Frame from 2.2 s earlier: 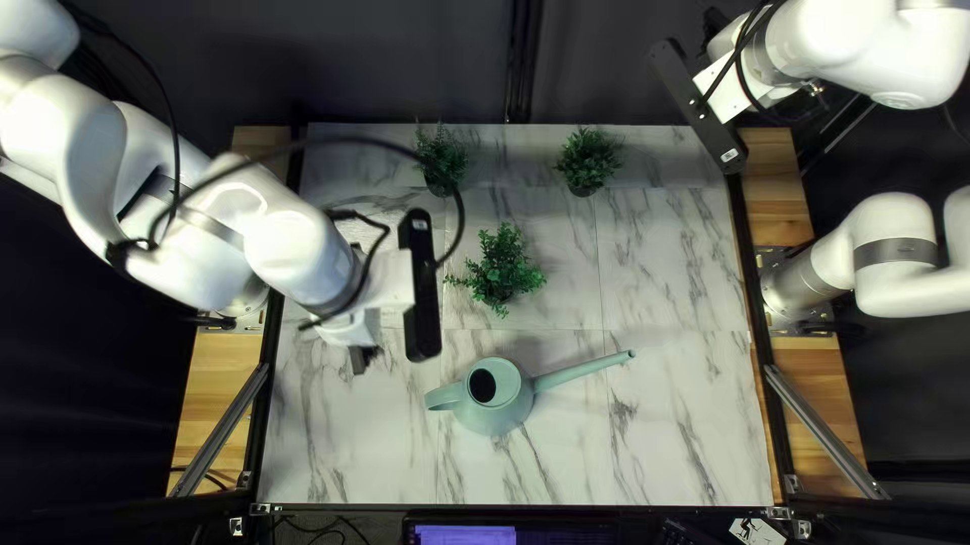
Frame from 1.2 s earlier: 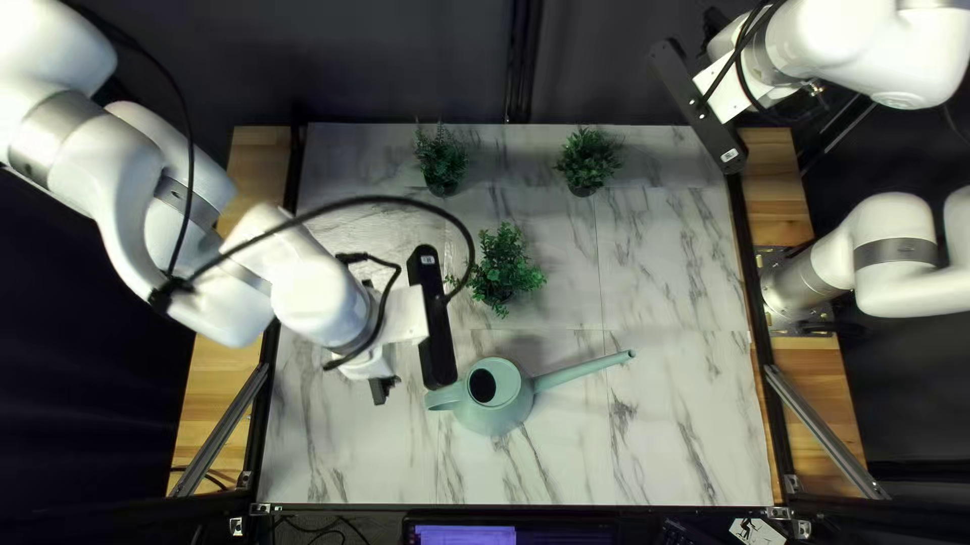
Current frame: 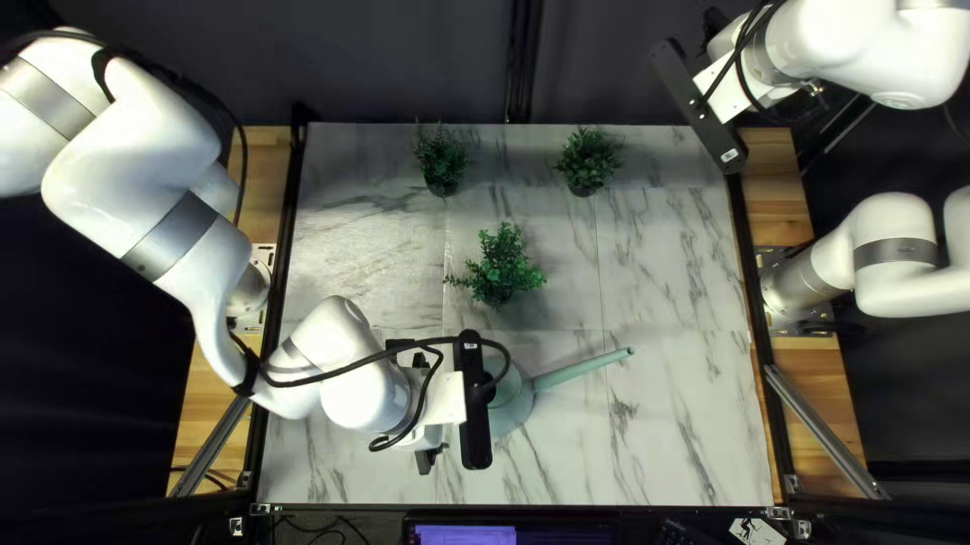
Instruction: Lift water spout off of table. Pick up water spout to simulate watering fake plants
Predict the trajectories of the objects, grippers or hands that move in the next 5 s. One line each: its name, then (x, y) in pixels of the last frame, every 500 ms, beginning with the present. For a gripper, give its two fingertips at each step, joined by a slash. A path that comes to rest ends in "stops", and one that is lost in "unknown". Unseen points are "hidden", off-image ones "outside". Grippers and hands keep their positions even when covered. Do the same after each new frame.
green watering can: (500, 392) (500, 392) (500, 392) (498, 390) (488, 382) (477, 373) (447, 353) (386, 315) (358, 298) (344, 299) (333, 298)
left gripper: (438, 453)/(433, 374) (443, 442)/(436, 365) (449, 432)/(439, 357) (451, 421)/(439, 350) (438, 408)/(429, 351) (426, 394)/(420, 352) (392, 371)/(388, 338) (325, 333)/(322, 300) (299, 316)/(295, 283) (297, 314)/(292, 280) (296, 307)/(290, 272)

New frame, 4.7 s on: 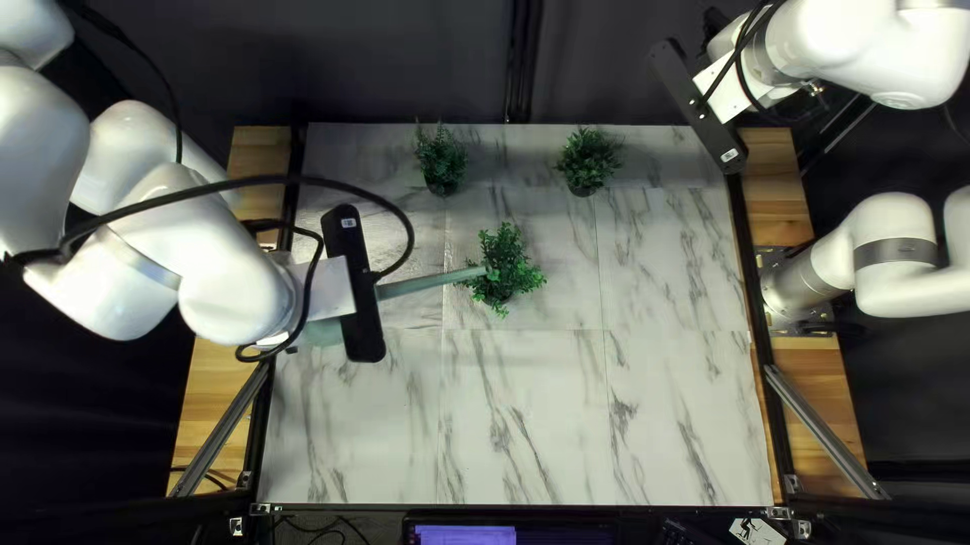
green watering can: (338, 300) (331, 297) (334, 299) (338, 301) (342, 297) (345, 291) (349, 284) (349, 269) (326, 232) (311, 189) (297, 162)
left gripper: (297, 313)/(291, 279) (296, 304)/(290, 269) (303, 304)/(297, 269) (311, 304)/(305, 269) (312, 299)/(307, 265) (310, 292)/(305, 258) (308, 285)/(304, 251) (295, 278)/(290, 244) (267, 250)/(258, 217) (253, 212)/(242, 180) (252, 181)/(238, 150)

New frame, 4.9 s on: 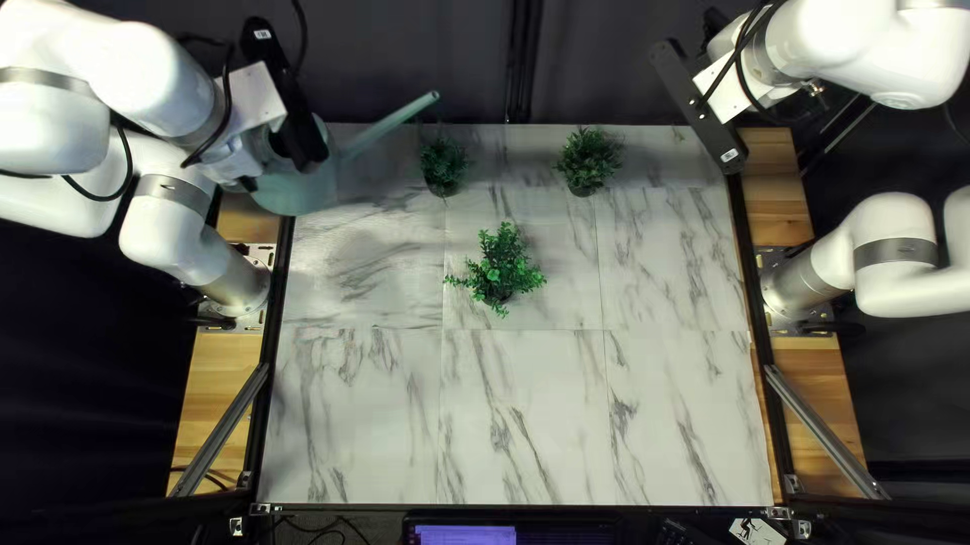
green watering can: (300, 162) (288, 162) (282, 177) (285, 180) (289, 183) (290, 185) (289, 186) (291, 184) (289, 183) (287, 189) (286, 201)
left gripper: (253, 182)/(239, 151) (249, 177)/(235, 147) (255, 186)/(243, 156) (263, 189)/(251, 158) (271, 192)/(259, 161) (275, 194)/(263, 163) (276, 195)/(264, 163) (279, 193)/(267, 161) (279, 192)/(267, 160) (279, 198)/(267, 166) (279, 210)/(267, 179)

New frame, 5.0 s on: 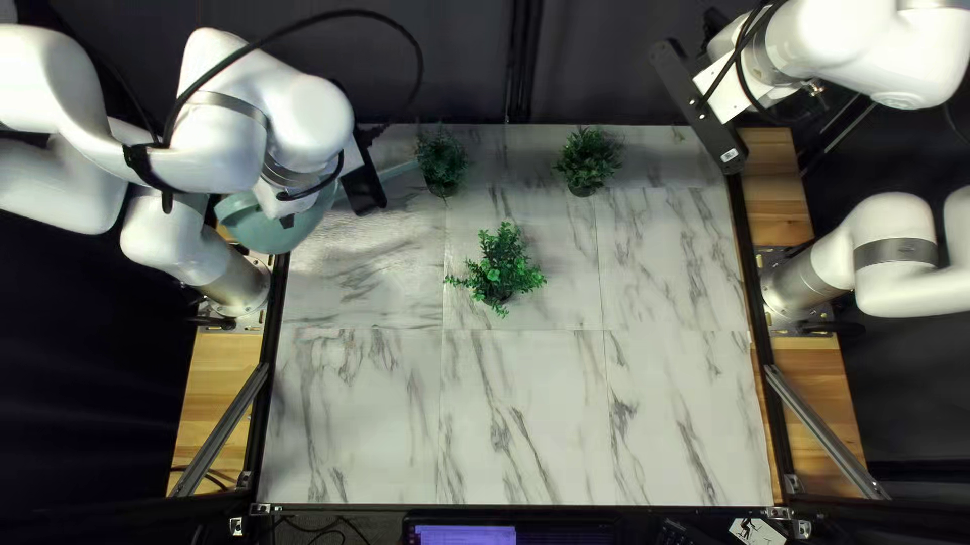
green watering can: (286, 201) (288, 202) (289, 203) (308, 196) (349, 181) (384, 171) (408, 172) (426, 176) (442, 182) stops
left gripper: (279, 210)/(267, 179) (281, 210)/(269, 179) (283, 210)/(271, 179) (299, 201)/(288, 168) (332, 182)/(324, 149) (363, 170)/(357, 137) (391, 172)/(385, 139) (412, 176)/(406, 143) (429, 182)/(423, 150) (436, 177)/(430, 145) (444, 180)/(438, 148)

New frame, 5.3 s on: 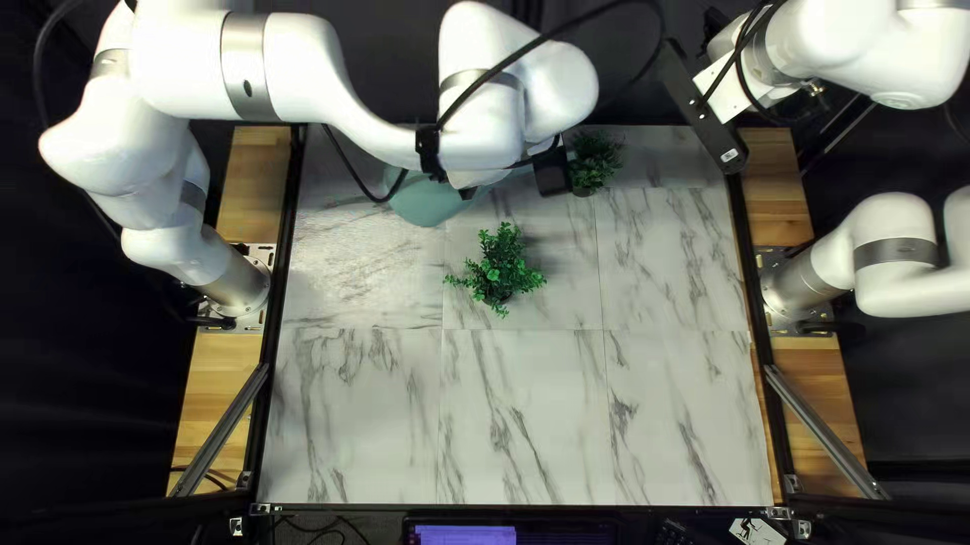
green watering can: (443, 179) (446, 179) (443, 176) (443, 176) (449, 178) (458, 183) (460, 215) (469, 259) (540, 357) (592, 423) (590, 411)
left gripper: (450, 183)/(444, 151) (453, 182)/(447, 150) (452, 179)/(446, 147) (451, 179)/(445, 147) (451, 180)/(446, 147) (453, 181)/(450, 148) (434, 214)/(430, 180) (421, 259)/(417, 224) (485, 361)/(488, 325) (539, 404)/(550, 371) (537, 393)/(549, 361)

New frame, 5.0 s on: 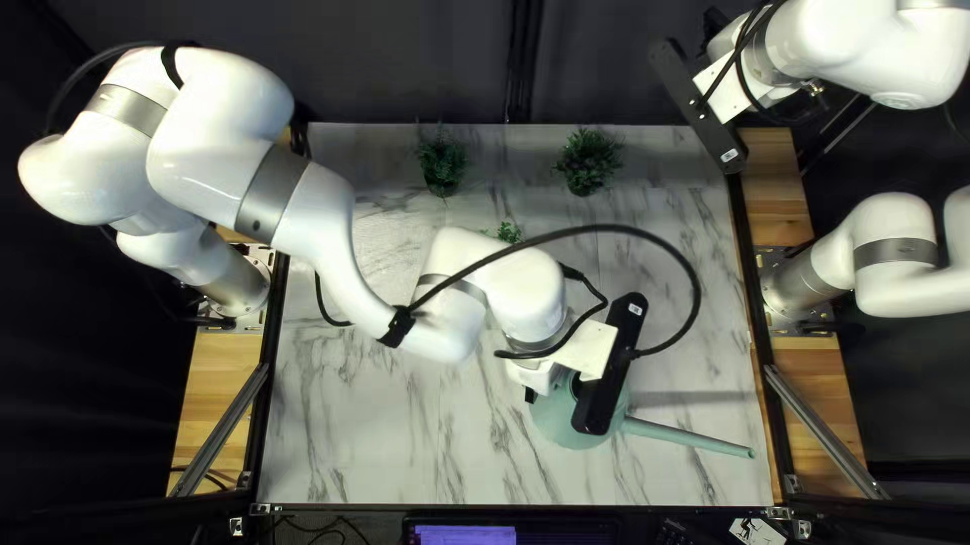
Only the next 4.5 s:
green watering can: (590, 410) (588, 413) (584, 425) (582, 425) (581, 425) stops
left gripper: (537, 392)/(549, 360) (537, 402)/(550, 371) (530, 415)/(544, 385) (530, 416)/(543, 386) (529, 418)/(543, 387) (526, 418)/(541, 385) (516, 425)/(545, 361) (451, 327)/(472, 251) (398, 205)/(389, 123) (371, 147)/(349, 73)

